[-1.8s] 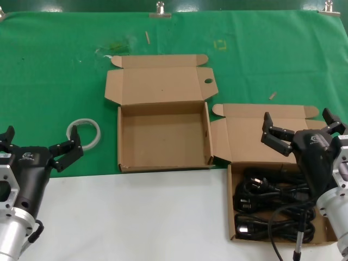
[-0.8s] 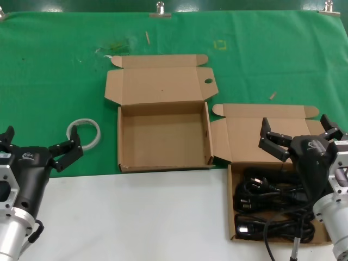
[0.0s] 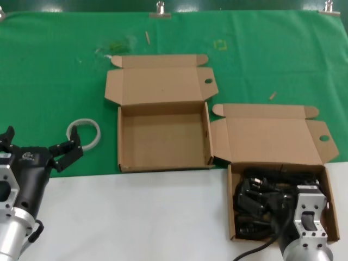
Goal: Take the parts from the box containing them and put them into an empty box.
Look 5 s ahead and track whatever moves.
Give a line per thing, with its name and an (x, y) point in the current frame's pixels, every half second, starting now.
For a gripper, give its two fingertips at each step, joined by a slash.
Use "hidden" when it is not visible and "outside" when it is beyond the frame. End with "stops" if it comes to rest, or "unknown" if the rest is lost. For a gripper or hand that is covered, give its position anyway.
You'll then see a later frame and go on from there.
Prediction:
robot's right gripper: (247, 181)/(302, 182) (268, 210)/(326, 202) (299, 210)/outside outside (266, 177)/(314, 151) (257, 186)/(306, 161) (266, 192)/(315, 168) (269, 194)/(317, 170) (270, 186)/(314, 163) (270, 183)/(305, 165) (278, 177)/(294, 169)

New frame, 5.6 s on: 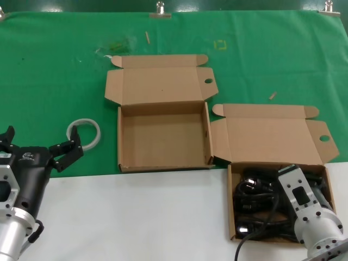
bundled black power cord: (278, 188) (279, 188) (279, 188) (279, 188) (278, 185) (277, 184) (279, 182) (282, 179) (285, 175) (285, 166) (263, 146)
robot's right gripper: (286, 174)/(289, 172) (289, 183)/(292, 182) (285, 194)/(288, 192) (288, 198)/(295, 195) (278, 191)/(295, 183) (268, 197)/(303, 180) (270, 194)/(307, 176) (274, 193)/(298, 181) (282, 189)/(293, 184) (287, 179)/(295, 175) (266, 158)/(274, 153)

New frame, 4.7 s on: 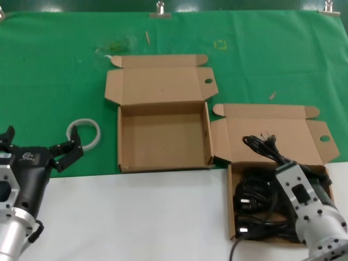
bundled black power cord: (285, 160) (249, 138) (215, 125) (182, 120) (176, 127) (176, 134) (176, 141) stops
robot's right gripper: (284, 172)/(293, 168) (250, 150)/(258, 145) (216, 134)/(223, 129) (181, 130)/(188, 124) (175, 136)/(181, 130) (175, 139)/(181, 134) (173, 142)/(183, 132) (172, 141)/(191, 126) (179, 130)/(219, 110) (197, 118)/(248, 103) (222, 111)/(276, 101)

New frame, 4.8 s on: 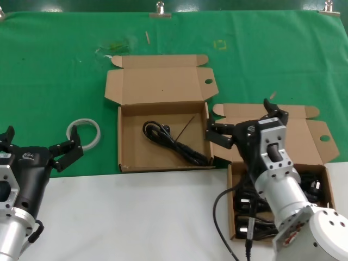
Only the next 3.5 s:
robot's right gripper: (211, 113)/(265, 101) (237, 110)/(292, 103) (262, 114)/(318, 111) (265, 115)/(321, 113) stops

